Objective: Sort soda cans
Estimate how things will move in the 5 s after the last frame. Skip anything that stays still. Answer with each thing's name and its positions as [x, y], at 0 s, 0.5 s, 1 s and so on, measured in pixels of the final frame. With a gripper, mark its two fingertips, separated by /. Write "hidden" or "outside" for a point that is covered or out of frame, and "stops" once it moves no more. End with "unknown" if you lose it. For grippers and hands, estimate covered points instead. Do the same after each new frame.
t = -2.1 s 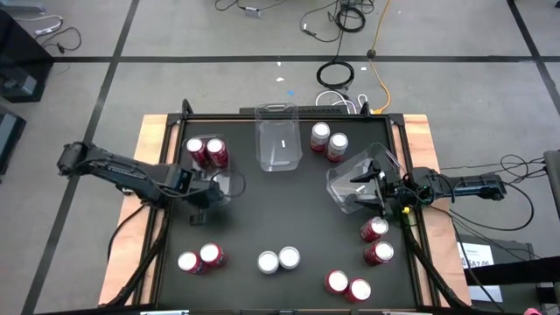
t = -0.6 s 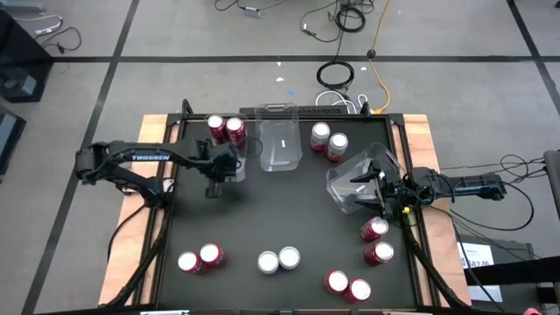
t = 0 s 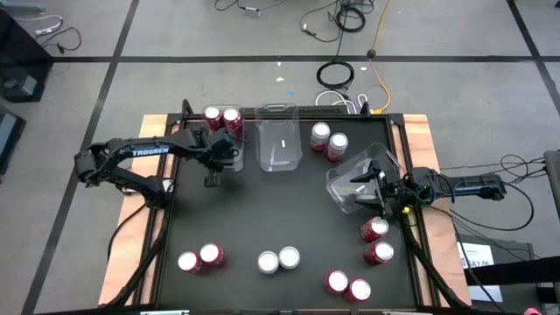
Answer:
robot's left gripper: [223, 166]/[223, 167] [221, 164]/[221, 164] [221, 161]/[221, 165] [222, 156]/[222, 164] [221, 153]/[221, 162] [216, 154]/[216, 163] [227, 138]/[230, 146] [256, 125]/[261, 130] [285, 147]/[288, 155] [285, 163]/[286, 171] [281, 162]/[282, 170]

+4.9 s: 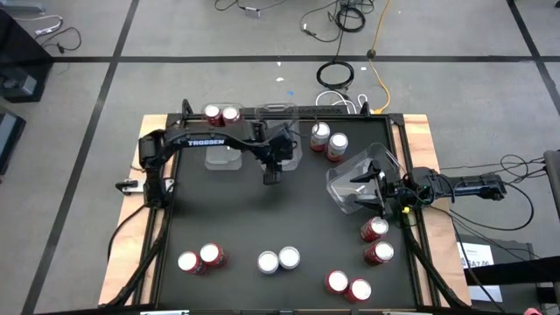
clear plastic bin: [278, 137] [278, 137] [278, 137] [276, 136] [271, 137] stops
robot's left gripper: [281, 162]/[282, 170] [279, 164]/[279, 173] [276, 164]/[276, 166] [272, 165]/[272, 165] [268, 166]/[268, 166] [263, 167]/[263, 168] [262, 167]/[262, 168] [262, 167]/[262, 168] [263, 165]/[263, 168] [265, 160]/[264, 166] [266, 154]/[266, 161]

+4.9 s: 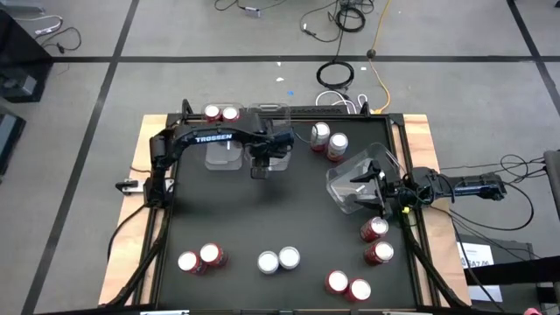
robot's left gripper: [263, 155]/[263, 162] [273, 161]/[274, 168] [276, 183]/[278, 191] [294, 185]/[296, 192] [307, 166]/[314, 187] [316, 162]/[324, 185] [316, 127]/[327, 146] [314, 94]/[324, 114] [320, 117]/[326, 135] [318, 122]/[325, 138] [316, 121]/[324, 138]

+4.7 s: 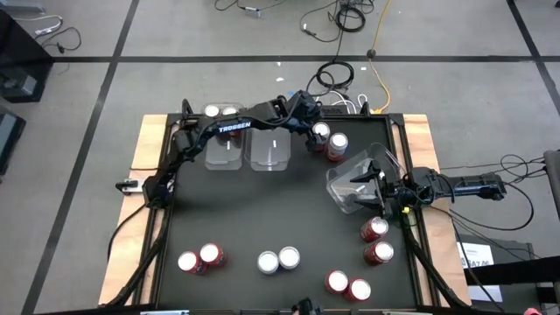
silver and red soda can: [319, 137] [319, 137] [319, 137] [319, 137] [318, 134] [316, 124] [297, 111] [274, 108] [278, 120] stops
robot's left gripper: [318, 121]/[325, 138] [314, 122]/[324, 138] [315, 123]/[325, 138] [317, 120]/[327, 135] [318, 123]/[326, 135] [319, 117]/[328, 129] [290, 82]/[304, 94] [269, 100]/[284, 107] [272, 107]/[286, 112] [272, 111]/[286, 116] [274, 112]/[288, 116]

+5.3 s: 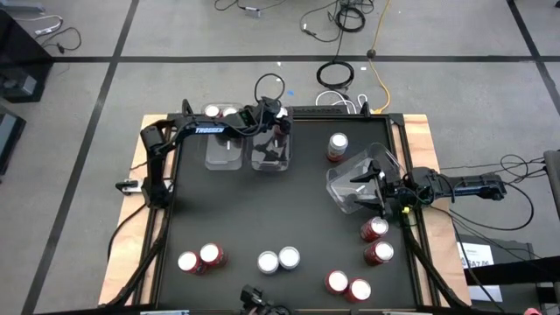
robot's left gripper: [273, 112]/[289, 117] [277, 108]/[292, 116] [269, 109]/[284, 119] [263, 121]/[276, 138] [233, 151]/[240, 172] [238, 195]/[238, 215] [241, 200]/[242, 220] [244, 183]/[249, 203] [256, 192]/[258, 213] [257, 195]/[256, 216] [247, 197]/[244, 218]
robot's right gripper: [354, 201]/[350, 182] [354, 201]/[350, 182] [354, 200]/[350, 182] [354, 201]/[350, 182] [354, 201]/[350, 182] [354, 200]/[350, 181] [354, 185]/[352, 169] [362, 155]/[367, 141] [339, 137]/[350, 128] [334, 129]/[347, 123] [327, 137]/[345, 131]

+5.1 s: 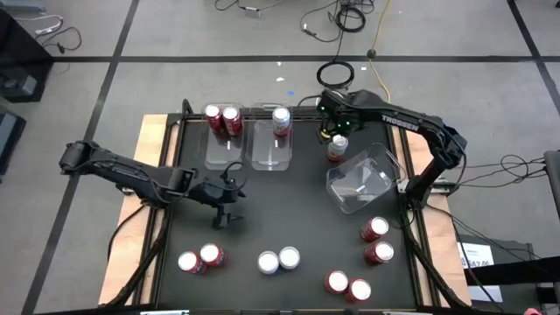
silver and red soda can: [337, 147] [338, 147] [341, 148] [343, 147] [342, 141] [319, 114] [291, 119] [283, 132] [283, 137] stops
robot's right gripper: [326, 138]/[345, 131] [329, 139]/[348, 132] [331, 144]/[348, 138] [335, 146]/[348, 141] [336, 140]/[349, 136] [319, 109]/[333, 104] [281, 115]/[294, 107] [275, 132]/[287, 124] [274, 133]/[286, 124] [274, 132]/[288, 122] [276, 127]/[290, 117]

